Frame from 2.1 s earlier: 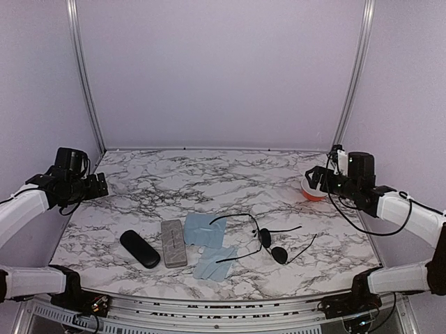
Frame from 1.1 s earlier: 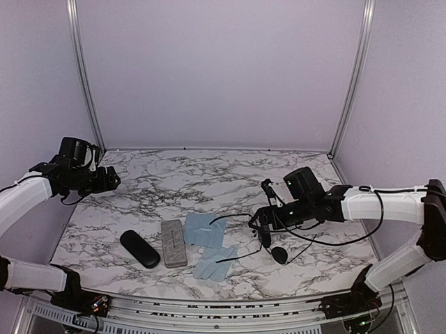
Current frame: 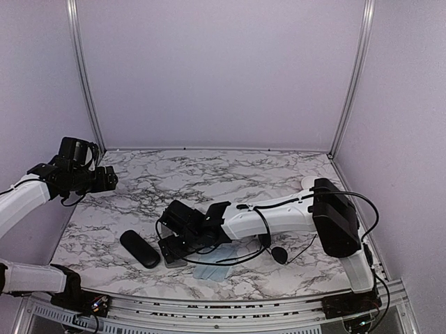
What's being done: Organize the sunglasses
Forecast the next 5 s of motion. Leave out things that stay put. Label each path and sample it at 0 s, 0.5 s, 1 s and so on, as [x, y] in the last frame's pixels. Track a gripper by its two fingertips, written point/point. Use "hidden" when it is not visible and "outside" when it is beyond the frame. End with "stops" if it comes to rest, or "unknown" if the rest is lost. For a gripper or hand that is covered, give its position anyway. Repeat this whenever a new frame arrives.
gray glasses case with green lining: [174, 244] [167, 245] [164, 246] [164, 246] [164, 246] [164, 246] [162, 247] [161, 247] [161, 247] [161, 247] [167, 245]
robot's left gripper: [94, 183]/[117, 179] [93, 183]/[116, 179] [94, 184]/[116, 180] [93, 184]/[116, 181] [93, 185]/[116, 181] [104, 189]/[127, 186] [126, 221]/[148, 214] [147, 234]/[169, 225] [148, 242]/[172, 229] [145, 246]/[170, 234] [156, 230]/[173, 226]
robot's right gripper: [164, 253]/[189, 243] [157, 255]/[178, 246] [162, 263]/[179, 245] [168, 265]/[185, 247] [158, 254]/[175, 241] [168, 263]/[185, 251] [170, 266]/[185, 252] [205, 230]/[226, 219] [217, 233]/[239, 221] [222, 233]/[245, 221] [225, 234]/[248, 223]

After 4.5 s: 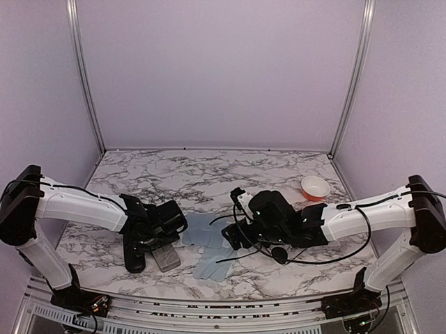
gray glasses case with green lining: [161, 247] [167, 245] [168, 245] [169, 244] [170, 243] [171, 243] [170, 243] [169, 242] [167, 242] [174, 224] [187, 203]
robot's left gripper: [145, 246]/[171, 235] [156, 229]/[175, 225] [152, 236]/[182, 233] [161, 242]/[181, 243] [158, 242]/[184, 249] [156, 248]/[179, 251] [156, 248]/[175, 251] [151, 245]/[177, 248] [158, 240]/[178, 242] [156, 208]/[176, 211] [173, 199]/[189, 209]
robot's right gripper: [223, 233]/[245, 221] [225, 234]/[248, 223] [219, 230]/[242, 220] [216, 226]/[240, 216] [214, 225]/[237, 212] [210, 222]/[232, 208] [202, 220]/[224, 207] [200, 225]/[222, 211] [201, 226]/[223, 213] [191, 219]/[212, 202] [227, 213]/[236, 191]

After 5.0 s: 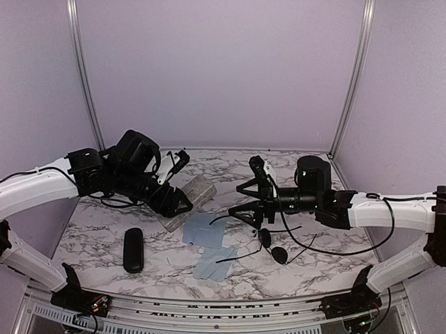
gray glasses case with green lining: [187, 203] [213, 185] [217, 172] [214, 169] [213, 172] [213, 173] [211, 179] [213, 178] [213, 174] [215, 176] [216, 179]
robot's left gripper: [175, 197]/[191, 207] [204, 180]/[215, 186] [207, 170]/[216, 171] [205, 169]/[212, 168] [204, 172]/[210, 171] [205, 173]/[209, 173] [205, 173]/[210, 173] [205, 175]/[210, 177] [208, 181]/[211, 184] [209, 183]/[211, 186] [210, 185]/[210, 188]
robot's right gripper: [229, 212]/[236, 191] [233, 205]/[233, 186] [225, 185]/[224, 175] [219, 176]/[220, 168] [217, 170]/[219, 164] [216, 171]/[216, 165] [214, 176]/[215, 170] [216, 171]/[217, 166] [216, 169]/[217, 163] [220, 172]/[218, 165] [223, 177]/[217, 168]

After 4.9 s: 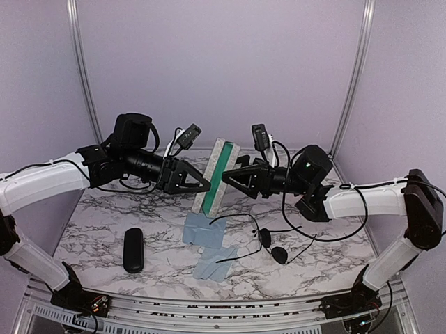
gray glasses case with green lining: [216, 178] [217, 180] [218, 183] [219, 185] [220, 182] [206, 162] [185, 183] [176, 190] [175, 197] stops
robot's left gripper: [210, 185]/[210, 188] [210, 188]/[207, 191] [208, 190]/[202, 192] [208, 190]/[201, 191] [209, 186]/[203, 188] [193, 166]/[200, 166] [176, 186]/[189, 181] [166, 191]/[177, 183] [166, 201]/[180, 191] [153, 200]/[173, 193] [152, 186]/[175, 189]
robot's right gripper: [223, 177]/[217, 168] [225, 181]/[217, 171] [229, 187]/[217, 173] [232, 190]/[219, 173] [246, 187]/[242, 167] [251, 183]/[264, 171] [255, 193]/[270, 183] [256, 202]/[271, 191] stops

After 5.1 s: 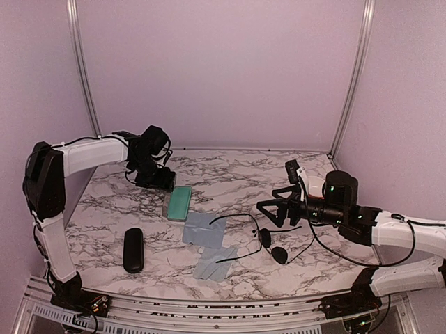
gray glasses case with green lining: [176, 200] [174, 199] [172, 199] [168, 198] [167, 197] [167, 197] [167, 196] [158, 194] [158, 204] stops
robot's left gripper: [152, 187]/[172, 190] [161, 194]/[171, 196] [159, 187]/[163, 188] [153, 190]/[172, 195] [157, 178]/[176, 183] [140, 193]/[157, 195] [155, 200]/[159, 200] [143, 190]/[146, 192] [141, 196]/[149, 200] [149, 176]/[163, 182] [182, 195]/[193, 197]

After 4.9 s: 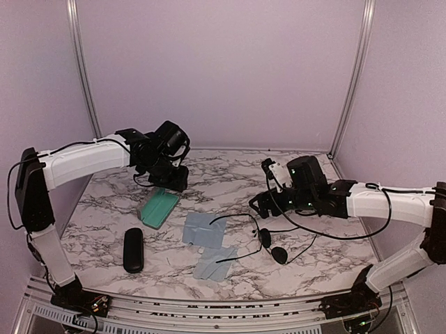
light blue cleaning cloth: [204, 230] [204, 230] [204, 230] [204, 230] [202, 231] [196, 228] [196, 228] [197, 227] [199, 222] [201, 219] [201, 219]
thin black-framed glasses: [241, 236] [241, 236] [241, 236] [241, 236] [241, 236] [246, 241] [269, 239] stops
dark aviator sunglasses: [279, 246] [279, 246] [279, 246] [279, 246] [279, 246] [286, 246] [307, 246] stops
robot's left gripper: [172, 184]/[185, 187] [184, 211]/[193, 213] [186, 212]/[192, 213] [191, 213]/[192, 213] [186, 214]/[186, 214] [183, 209]/[183, 209] [182, 212]/[182, 212] [190, 203]/[190, 203] [198, 196]/[198, 196] [205, 202]/[205, 202] [201, 200]/[201, 200]
robot's right gripper: [250, 203]/[271, 194] [260, 219]/[281, 209] [257, 221]/[278, 211] [256, 222]/[277, 212] [235, 240]/[254, 229] [239, 252]/[258, 241] [264, 244]/[285, 235] [247, 237]/[264, 227] [227, 219]/[242, 207] [222, 211]/[229, 193] [228, 213]/[232, 201]

